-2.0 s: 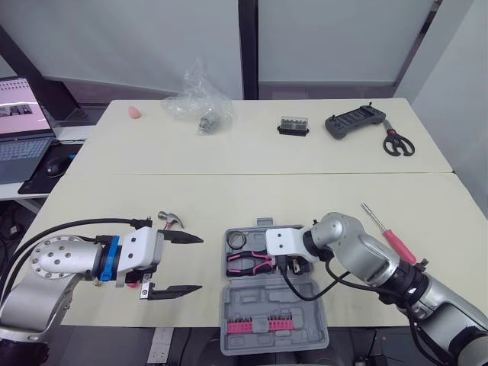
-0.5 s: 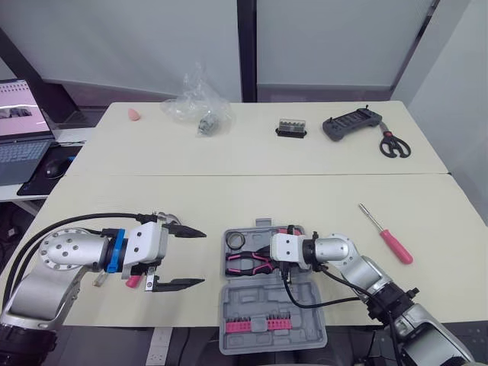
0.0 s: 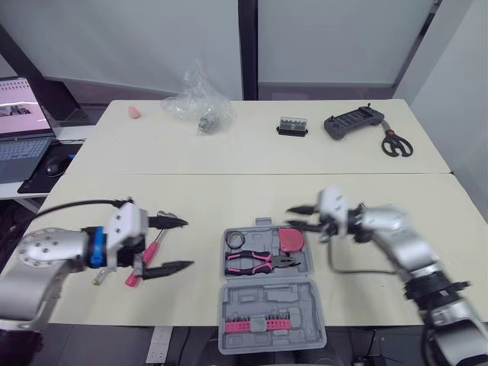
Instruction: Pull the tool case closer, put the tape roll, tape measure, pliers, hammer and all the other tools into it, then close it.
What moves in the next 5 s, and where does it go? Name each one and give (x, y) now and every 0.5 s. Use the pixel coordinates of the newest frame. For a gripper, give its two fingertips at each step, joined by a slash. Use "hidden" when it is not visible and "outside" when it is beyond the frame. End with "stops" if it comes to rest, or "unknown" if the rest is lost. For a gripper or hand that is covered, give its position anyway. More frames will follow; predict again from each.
grey plastic tool case: (271, 289) (271, 289) (271, 289) (271, 289) (271, 289) (272, 280) (274, 265) (272, 255) (270, 254) stops
left gripper: (189, 223)/(194, 262) (83, 223)/(103, 245) (63, 228)/(86, 248) (120, 242)/(136, 259) (192, 272)/(199, 278) (226, 272)/(229, 275) (234, 254)/(237, 256) (234, 244)/(237, 247) (232, 243)/(235, 245) stops
right gripper: (285, 210)/(284, 222) (385, 200)/(375, 221) (399, 202)/(389, 229) (365, 223)/(359, 244) (330, 260)/(327, 268) (314, 269)/(312, 271) (312, 258)/(310, 260) (310, 247)/(307, 249) (306, 246)/(304, 248) stops

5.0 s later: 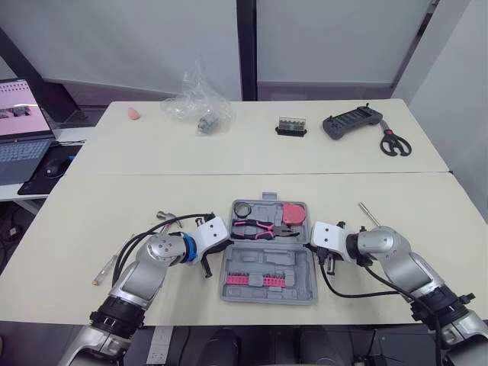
left gripper: (232, 240)/(235, 242) (227, 238)/(232, 246) (223, 237)/(230, 249) (218, 235)/(227, 252) (226, 239)/(232, 248) (234, 242)/(237, 244) (233, 242)/(237, 244) (221, 238)/(224, 241) (145, 236)/(160, 237) (56, 235)/(86, 235) (21, 256)/(58, 256)
right gripper: (305, 243)/(303, 246) (309, 242)/(307, 246) (313, 240)/(311, 247) (316, 239)/(315, 247) (312, 240)/(310, 245) (308, 241)/(306, 243) (307, 241)/(305, 243) (319, 237)/(317, 239) (371, 221)/(360, 226) (431, 203)/(409, 212) (403, 189)/(385, 208)

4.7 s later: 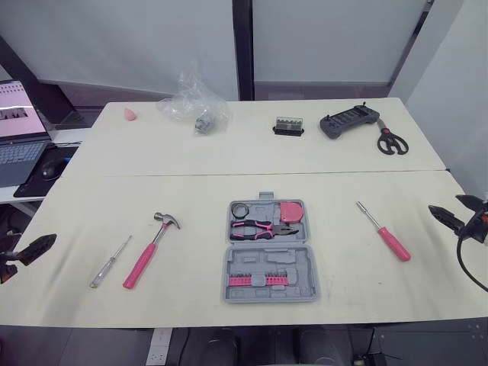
clear tester screwdriver: (111, 262) (111, 262) (111, 262) (111, 262) (111, 262) (110, 262) (107, 257) (173, 250) (249, 245) (256, 248) (259, 249)
left gripper: (21, 234)/(56, 234) (21, 270)/(59, 270) (21, 307)/(62, 307) (40, 268)/(77, 274) (81, 260)/(112, 266) (103, 260)/(118, 263) (107, 256)/(113, 258) (175, 249)/(178, 252) (246, 246)/(249, 249) (254, 247)/(256, 250) (257, 248)/(260, 251)
right gripper: (455, 196)/(429, 206) (368, 185)/(355, 210) (281, 173)/(282, 213) (268, 178)/(268, 220) (275, 175)/(271, 216) (278, 174)/(273, 214) (281, 182)/(278, 223) (292, 192)/(289, 233) (305, 203)/(301, 242) (309, 205)/(303, 244) (311, 209)/(306, 248)

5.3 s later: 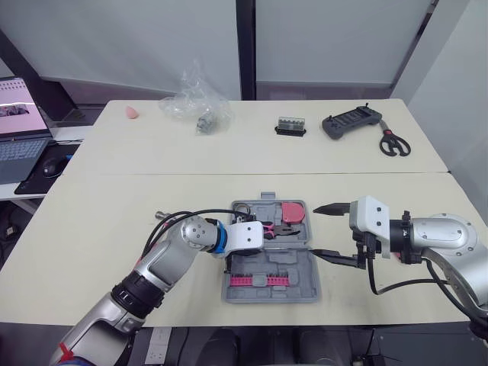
left gripper: (259, 249)/(262, 252) (262, 249)/(265, 253) (262, 252)/(265, 256) (263, 247)/(266, 258) (265, 247)/(268, 257) (267, 250)/(269, 254) (223, 224)/(231, 233) (101, 203)/(125, 214) (18, 234)/(56, 234) (26, 244)/(63, 242) (30, 239)/(67, 238)
right gripper: (313, 211)/(308, 250) (313, 211)/(308, 250) (313, 212)/(308, 251) (313, 211)/(308, 250) (313, 211)/(309, 250) (315, 212)/(310, 250) (334, 197)/(325, 231) (397, 183)/(377, 203) (453, 197)/(425, 206) (463, 207)/(433, 214) (460, 210)/(430, 217)

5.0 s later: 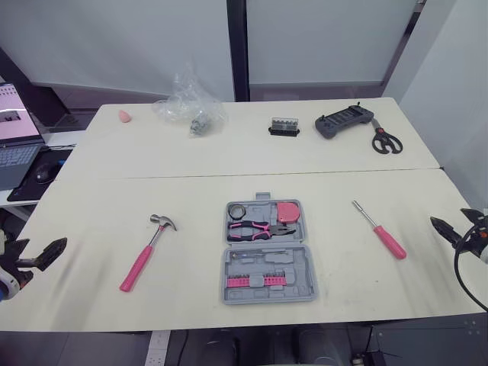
pink-handled claw hammer: (152, 249) (152, 249) (152, 249) (152, 249) (152, 249) (152, 249) (152, 249) (152, 249) (152, 249) (151, 249) (163, 251)
left gripper: (30, 239)/(67, 238) (77, 235)/(101, 234) (123, 230)/(136, 231) (163, 227)/(166, 229) (176, 234)/(178, 237) (171, 242)/(177, 248) (125, 243)/(146, 256) (111, 237)/(142, 248) (150, 221)/(175, 229) (160, 225)/(174, 230) (183, 230)/(189, 234)
right gripper: (460, 210)/(430, 217) (419, 213)/(400, 221) (379, 217)/(369, 225) (345, 221)/(344, 228) (340, 226)/(340, 229) (330, 225)/(329, 231) (315, 199)/(312, 224) (307, 189)/(304, 228) (299, 189)/(296, 230) (302, 187)/(298, 228) (309, 190)/(306, 231)

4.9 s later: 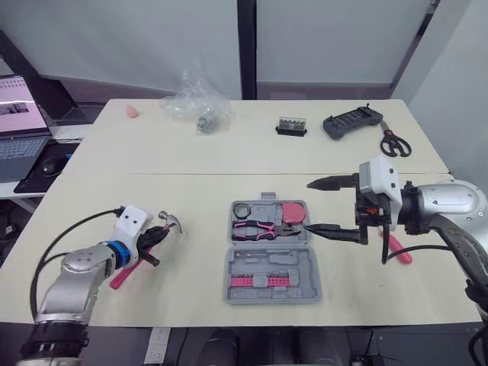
pink-handled claw hammer: (146, 249) (232, 259) (270, 274) (268, 267) stops
left gripper: (164, 226)/(170, 230) (262, 245)/(265, 252) (298, 268)/(300, 274) (295, 262)/(297, 269) (292, 255)/(296, 266) (284, 237)/(290, 253) (284, 256)/(287, 262) (259, 235)/(262, 245) (211, 201)/(219, 217) (139, 212)/(159, 225) (67, 223)/(99, 233)
right gripper: (307, 186)/(303, 227) (320, 207)/(319, 246) (334, 223)/(330, 262) (337, 227)/(332, 266) (338, 227)/(331, 265) (340, 224)/(333, 262) (342, 223)/(335, 260) (357, 211)/(347, 243) (382, 195)/(367, 222) (421, 200)/(401, 220) (460, 205)/(435, 218)

